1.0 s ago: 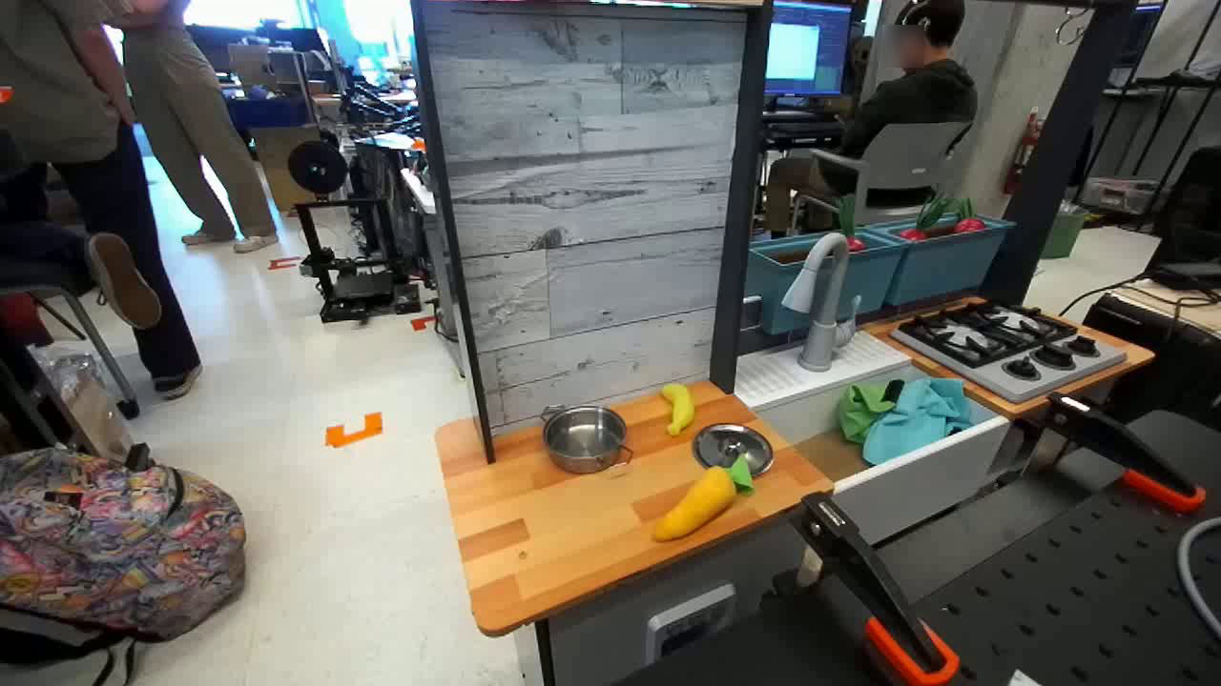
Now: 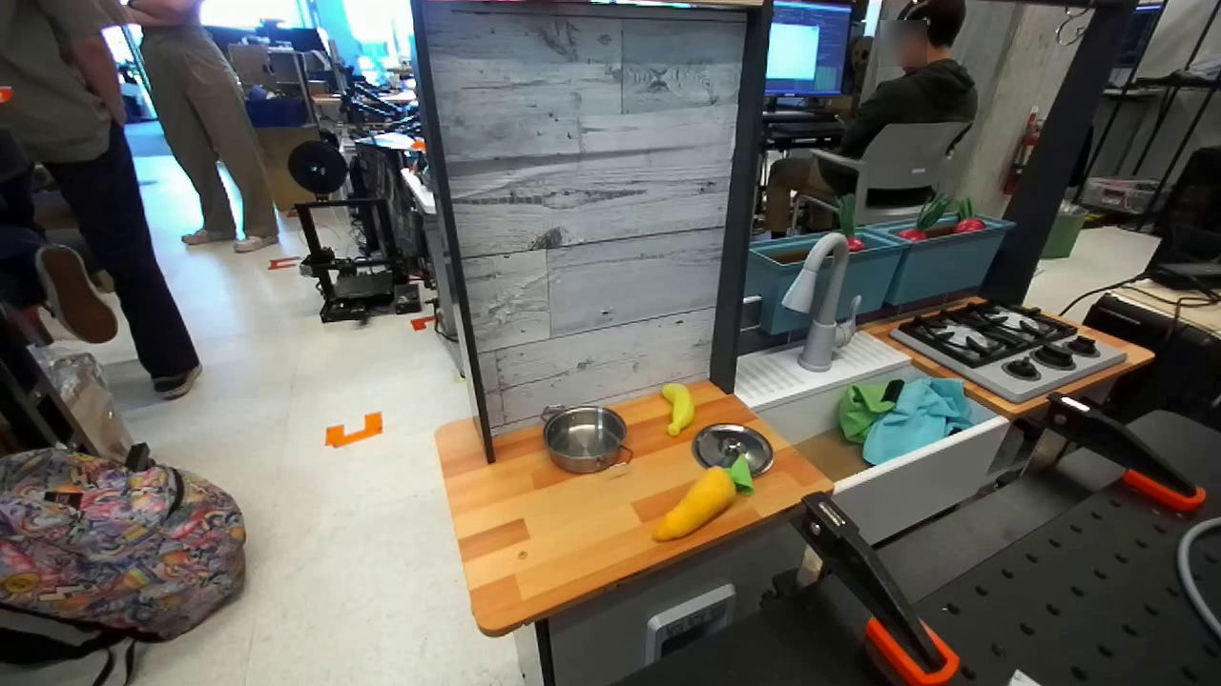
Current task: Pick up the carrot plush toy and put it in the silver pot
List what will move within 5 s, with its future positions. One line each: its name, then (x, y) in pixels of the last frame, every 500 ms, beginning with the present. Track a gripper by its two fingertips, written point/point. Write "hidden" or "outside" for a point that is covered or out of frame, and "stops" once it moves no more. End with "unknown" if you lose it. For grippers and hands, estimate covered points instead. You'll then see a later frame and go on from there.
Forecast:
orange carrot plush toy: (702, 499) (702, 499) (702, 499) (702, 499) (702, 499) (701, 500) (697, 504) (666, 458) (628, 402) (612, 386) (614, 402)
gripper: outside (1163, 82)/(1081, 70) (963, 265)/(873, 263) (824, 393)/(734, 385) (767, 449)/(689, 443) (748, 490)/(676, 489) (716, 500)/(686, 500) (678, 471)/(666, 471) (630, 387)/(618, 386) (621, 370)/(610, 368) (624, 397)/(614, 396)

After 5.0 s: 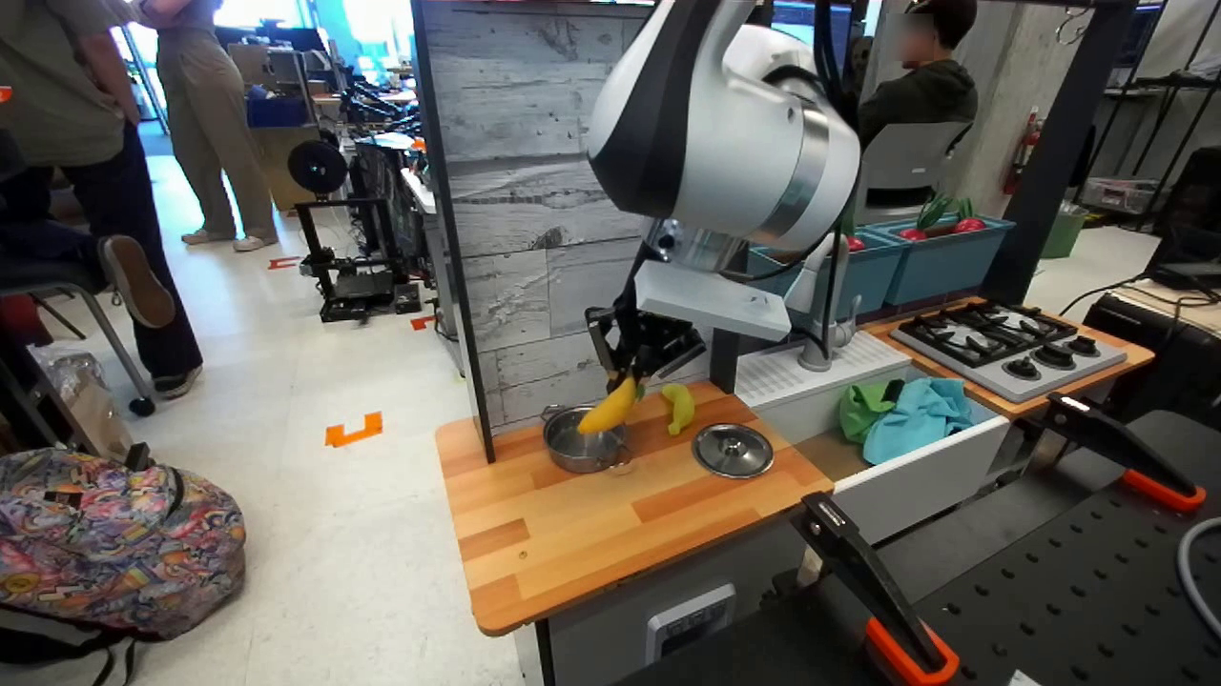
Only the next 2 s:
orange carrot plush toy: (614, 402) (598, 418) stops
gripper: (624, 397)/(614, 396) (610, 412)/(599, 411) (606, 416)/(587, 413) (629, 413)/(571, 405) (608, 396)/(536, 384)

